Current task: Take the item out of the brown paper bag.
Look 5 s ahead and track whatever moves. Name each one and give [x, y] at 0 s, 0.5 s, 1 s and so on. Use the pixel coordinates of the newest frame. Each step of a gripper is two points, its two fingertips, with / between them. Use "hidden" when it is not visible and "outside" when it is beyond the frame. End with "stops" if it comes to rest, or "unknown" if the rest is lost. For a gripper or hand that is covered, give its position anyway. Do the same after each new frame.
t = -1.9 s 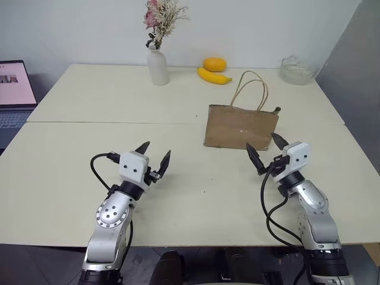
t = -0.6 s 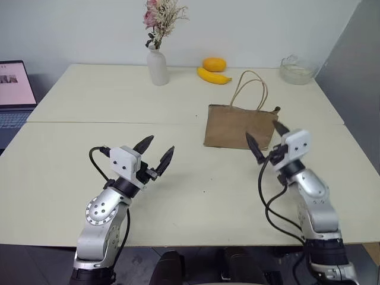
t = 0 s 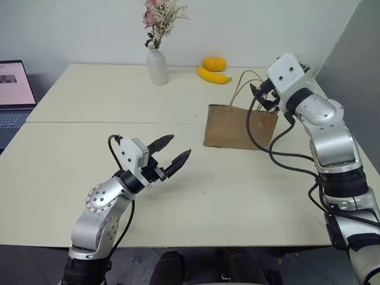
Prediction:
brown paper bag: [240, 125] [240, 125] [240, 125] [232, 118] [210, 115] [207, 116] [203, 117] [199, 116] stops
left gripper: [174, 135]/[191, 149] [177, 139]/[193, 155] [180, 143]/[196, 159] [156, 149]/[174, 160] [149, 154]/[168, 164] [150, 155]/[169, 165] [151, 153]/[171, 165] [153, 153]/[172, 164] [153, 153]/[172, 164] [140, 144]/[160, 156] [149, 103]/[161, 110]
right gripper: [250, 83]/[278, 72] [251, 86]/[273, 72] [251, 81]/[260, 72] [236, 67]/[240, 63] [212, 62]/[216, 59] [204, 63]/[207, 60] [200, 66]/[203, 63] [197, 72]/[203, 64] [194, 82]/[208, 62] [199, 101]/[216, 75] [222, 160]/[240, 140]

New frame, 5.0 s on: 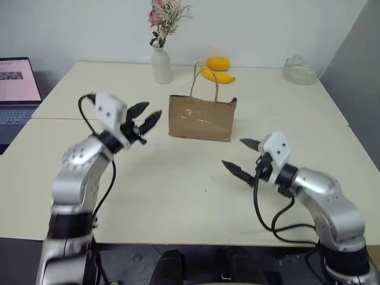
brown paper bag: [199, 116] [199, 116] [202, 121] [206, 134] [200, 149] [200, 149] [200, 149] [201, 147] [202, 146] [203, 144] [204, 141]
left gripper: [149, 103]/[161, 110] [162, 96]/[167, 101] [173, 108]/[174, 111] [171, 146]/[171, 149] [165, 167]/[164, 177] [190, 160]/[184, 191] [191, 155]/[184, 182] [198, 154]/[193, 172] [204, 153]/[202, 161] [209, 149]/[209, 152] [210, 139]/[210, 142]
right gripper: [222, 160]/[240, 140] [225, 162]/[247, 142] [228, 168]/[250, 147] [232, 177]/[251, 153] [237, 196]/[250, 168] [229, 205]/[240, 174] [228, 210]/[238, 178] [222, 210]/[232, 179] [216, 210]/[226, 180] [204, 205]/[213, 177] [208, 184]/[211, 177]

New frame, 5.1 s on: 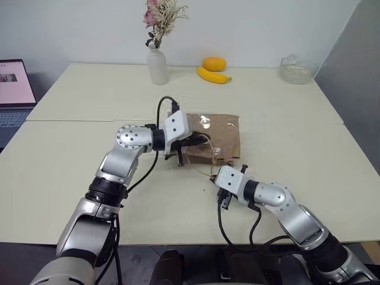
brown paper bag: [204, 141] [204, 133] [204, 134] [206, 137] [205, 137] [207, 140] [204, 139] stops
red ketchup bottle with white cap: hidden [205, 136] [206, 137] [207, 138] [205, 139] [205, 141] [203, 141] [202, 142] [201, 144] [206, 135] [212, 117]
left gripper: [210, 137]/[210, 140] [206, 78]/[207, 81] [209, 79]/[210, 82] [216, 92]/[216, 95] [220, 93]/[220, 95] [217, 88]/[217, 91] [215, 88]/[216, 90] [214, 87]/[214, 89] [212, 86]/[212, 89] stops
right gripper: [210, 180]/[212, 177] [216, 185]/[217, 182] [226, 189]/[230, 178] [239, 195]/[246, 173] [210, 169]/[221, 147] [195, 156]/[201, 132] [195, 153]/[199, 132] [194, 153]/[197, 132] [197, 155]/[199, 134] [202, 148]/[205, 126] [206, 135]/[213, 109]

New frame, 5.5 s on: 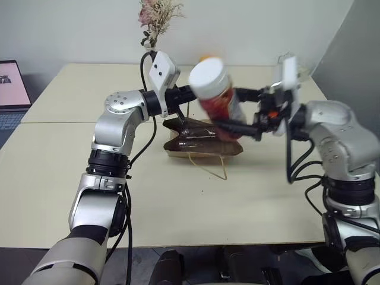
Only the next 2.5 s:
brown paper bag: [202, 137] [202, 137] [202, 137] [202, 133] [202, 129] [201, 126]
red ketchup bottle with white cap: [218, 100] [278, 107] [277, 141] stops
left gripper: [209, 86]/[210, 88] [206, 88]/[207, 90] [207, 87]/[208, 90] [187, 81]/[195, 89] [161, 74]/[179, 89] [129, 81]/[156, 97]
right gripper: [211, 122]/[221, 93] [269, 121]/[281, 98] [274, 151]/[279, 127] [265, 145]/[276, 121] [252, 139]/[270, 117] [248, 136]/[272, 119]

